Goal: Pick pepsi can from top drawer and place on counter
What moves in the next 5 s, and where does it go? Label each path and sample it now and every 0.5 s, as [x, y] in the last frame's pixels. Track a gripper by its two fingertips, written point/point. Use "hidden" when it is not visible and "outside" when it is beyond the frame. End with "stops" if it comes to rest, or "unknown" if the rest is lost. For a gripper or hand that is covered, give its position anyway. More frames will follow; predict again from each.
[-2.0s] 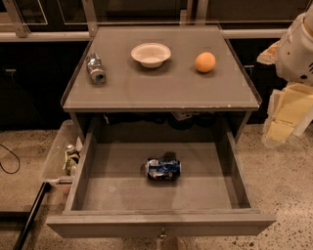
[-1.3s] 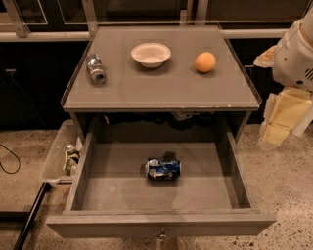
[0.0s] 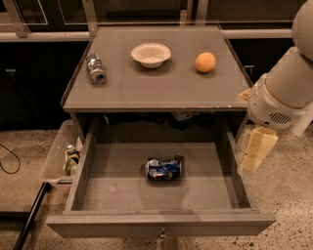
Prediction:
robot gripper: [246, 174]/[236, 99] [222, 186]/[219, 118] [203, 193]/[203, 129] [203, 192]/[204, 128] [195, 198]/[196, 133] [180, 197]/[179, 135] [169, 196]/[165, 137] [165, 195]/[162, 141] [162, 190]/[160, 147] [160, 185]/[159, 150] [157, 181]/[158, 153]

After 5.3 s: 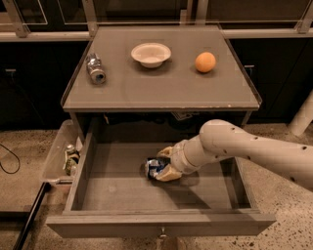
blue pepsi can: [163, 168] [164, 166] [171, 152] [179, 135] [182, 123] [186, 112] [183, 96] [177, 77] [175, 73] stops
robot gripper: [156, 178]/[157, 155] [158, 175]/[158, 152] [166, 161]/[166, 137] [174, 145]/[174, 120] [178, 133]/[177, 108] [181, 121]/[180, 96] [178, 104]/[178, 81] [172, 85]/[172, 63] [169, 79]/[173, 60] [167, 79]/[172, 61] [166, 79]/[171, 62]

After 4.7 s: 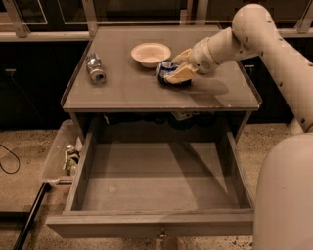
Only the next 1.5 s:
robot gripper: [166, 79]/[171, 62] [166, 79]/[171, 62] [168, 86]/[173, 60] [170, 93]/[174, 58]

